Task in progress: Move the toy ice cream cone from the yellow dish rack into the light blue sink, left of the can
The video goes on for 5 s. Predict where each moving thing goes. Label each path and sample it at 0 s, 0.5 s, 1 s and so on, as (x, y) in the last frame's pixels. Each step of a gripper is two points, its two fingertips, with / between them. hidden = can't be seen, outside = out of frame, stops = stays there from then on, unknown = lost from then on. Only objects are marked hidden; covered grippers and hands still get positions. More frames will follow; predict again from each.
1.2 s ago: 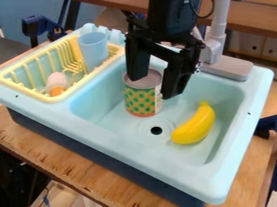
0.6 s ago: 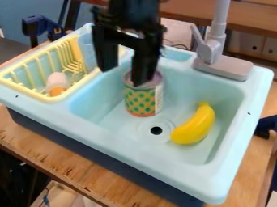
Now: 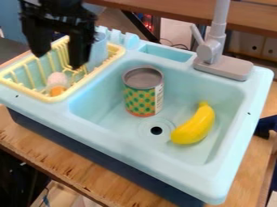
toy ice cream cone: (57, 86) (57, 86) (57, 86) (57, 86) (56, 85) (54, 74) (53, 57) (75, 37) (109, 70) (122, 103) (119, 118)
black robot gripper: (42, 54)/(77, 67) (34, 64)/(67, 72) (39, 79)/(70, 83) (40, 87)/(71, 90) (40, 91)/(68, 92) (39, 80)/(66, 81) (37, 60)/(66, 64) (53, 43)/(91, 42) (87, 75)/(124, 72) (101, 109)/(135, 105) (100, 125)/(132, 120)

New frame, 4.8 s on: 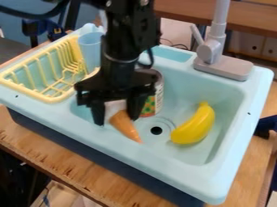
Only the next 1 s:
toy ice cream cone: (120, 118) (118, 118) (114, 121)
black robot gripper: (100, 125)/(133, 120) (99, 125)/(130, 120) (101, 121)/(139, 114)

